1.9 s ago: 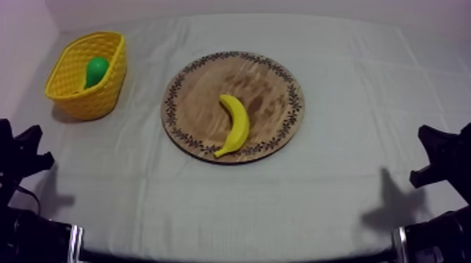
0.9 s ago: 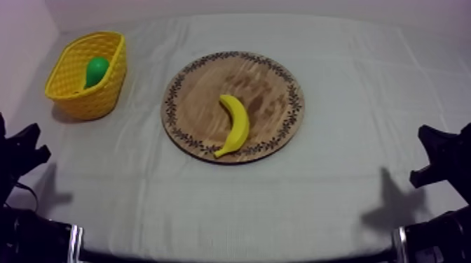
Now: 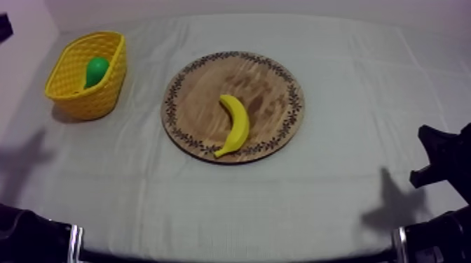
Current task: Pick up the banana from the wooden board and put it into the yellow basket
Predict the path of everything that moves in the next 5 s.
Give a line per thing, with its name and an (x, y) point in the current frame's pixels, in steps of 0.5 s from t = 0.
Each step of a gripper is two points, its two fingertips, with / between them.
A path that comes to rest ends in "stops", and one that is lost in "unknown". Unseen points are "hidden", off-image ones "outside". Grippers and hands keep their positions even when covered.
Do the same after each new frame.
robot's left gripper: (8, 31)/(8, 31) outside outside outside (221, 17)/(221, 17) (212, 32)/(239, 35) (193, 30)/(250, 36) (191, 70)/(244, 77) (200, 94)/(250, 98) (213, 102)/(257, 104) (214, 109)/(254, 112)

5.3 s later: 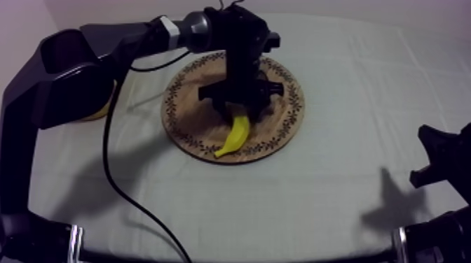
yellow banana: (237, 125) (232, 121) (216, 103) (174, 67) (109, 25) (83, 14) (82, 23) (82, 49) (87, 64) (90, 73) (89, 80)
robot's left gripper: (219, 107)/(250, 110) (224, 103)/(242, 106) (214, 85)/(231, 87) (175, 47)/(195, 50) outside outside (80, 6)/(96, 3) (84, 41)/(99, 38) (80, 48)/(95, 46) (63, 30)/(99, 21) (58, 2)/outside

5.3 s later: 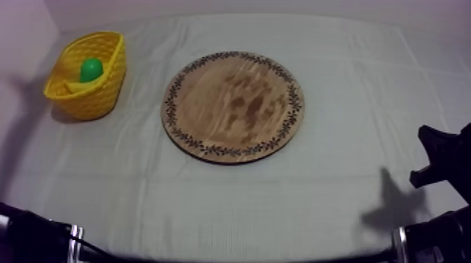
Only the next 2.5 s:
robot's left gripper: outside outside outside (26, 112)/(27, 112) (40, 129)/(40, 129) (43, 130)/(43, 130)

